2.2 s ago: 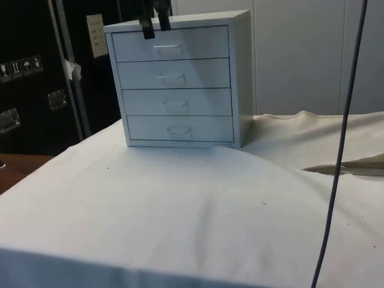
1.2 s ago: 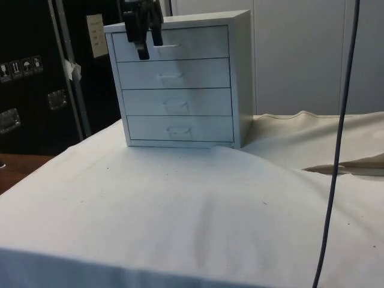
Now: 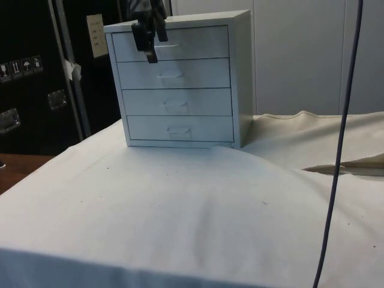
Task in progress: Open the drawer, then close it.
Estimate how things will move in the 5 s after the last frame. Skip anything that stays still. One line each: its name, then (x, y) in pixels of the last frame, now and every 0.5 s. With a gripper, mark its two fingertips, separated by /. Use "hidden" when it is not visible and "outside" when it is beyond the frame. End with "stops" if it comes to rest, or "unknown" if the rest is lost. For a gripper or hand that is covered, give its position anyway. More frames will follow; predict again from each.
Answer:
white metal drawer with handle: (181, 40) (181, 40) (181, 40) (178, 41) (175, 43) (172, 44) (168, 46) (165, 51) (161, 56) (159, 56) (158, 55)
black robot gripper: (154, 62)/(164, 41) (157, 65)/(165, 43) (160, 68)/(166, 45) (160, 61)/(163, 49) (159, 57)/(160, 51) (155, 57)/(156, 52) (151, 61)/(152, 55) (148, 68)/(148, 62) (145, 76)/(145, 70) (142, 76)/(142, 70) (140, 75)/(140, 69)

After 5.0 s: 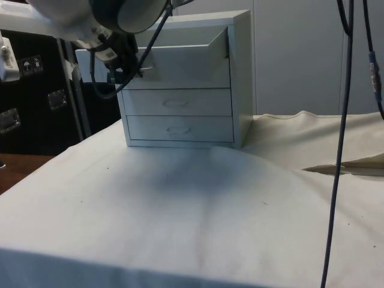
white metal drawer with handle: (158, 55) (158, 53) (160, 63) (161, 69) (161, 69) (161, 69) (161, 69) (161, 69) (161, 69) (161, 69) (161, 65)
black robot gripper: (140, 75)/(140, 69) (137, 88)/(142, 56) (129, 97)/(136, 58) (122, 105)/(130, 60) (123, 101)/(128, 72) (129, 93)/(131, 82) (133, 89)/(134, 84) (137, 88)/(137, 83) (139, 86)/(140, 81) (140, 82)/(140, 77) (141, 75)/(142, 70)

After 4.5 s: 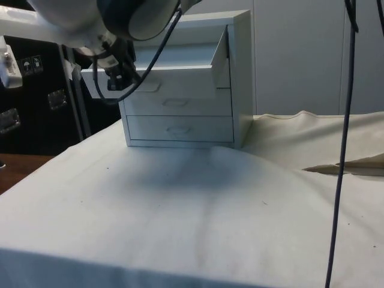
white metal drawer with handle: (161, 69) (161, 65) (162, 58) (163, 50) (167, 46) (173, 44) (177, 41) stops
black robot gripper: (140, 82)/(140, 77) (141, 75)/(142, 70) (142, 64)/(143, 60) (143, 52)/(143, 47) (148, 46)/(148, 41) (154, 43)/(154, 38) (159, 41)/(160, 37) (161, 37)/(161, 32) (154, 30)/(155, 26) (149, 32)/(150, 28) (147, 39)/(149, 35)

